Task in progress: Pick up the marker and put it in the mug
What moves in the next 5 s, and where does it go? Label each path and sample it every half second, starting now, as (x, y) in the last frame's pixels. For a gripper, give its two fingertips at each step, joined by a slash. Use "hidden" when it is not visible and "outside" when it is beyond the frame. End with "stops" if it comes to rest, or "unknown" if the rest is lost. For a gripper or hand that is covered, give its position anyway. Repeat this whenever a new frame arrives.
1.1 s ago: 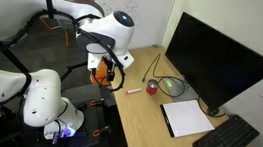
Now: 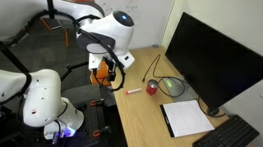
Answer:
white marker with red cap: (133, 91) (133, 91) (133, 91) (133, 91) (133, 90) (134, 88) (135, 85) (135, 83) (136, 79) (140, 75) (144, 73)
gripper: (111, 79)/(110, 66) (124, 86)/(122, 75) (134, 90)/(131, 81) (136, 92)/(133, 84) (136, 91)/(134, 87) (135, 91)/(135, 89) (138, 86)/(137, 85) (137, 81)/(134, 80) (138, 79)/(136, 79) (141, 71)/(139, 71) (145, 71)/(143, 71)

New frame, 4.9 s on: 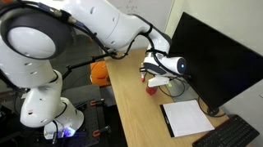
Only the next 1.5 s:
white marker with red cap: (143, 72) (155, 77) stops
gripper: (144, 70)/(141, 70) (156, 75)/(154, 75) stops

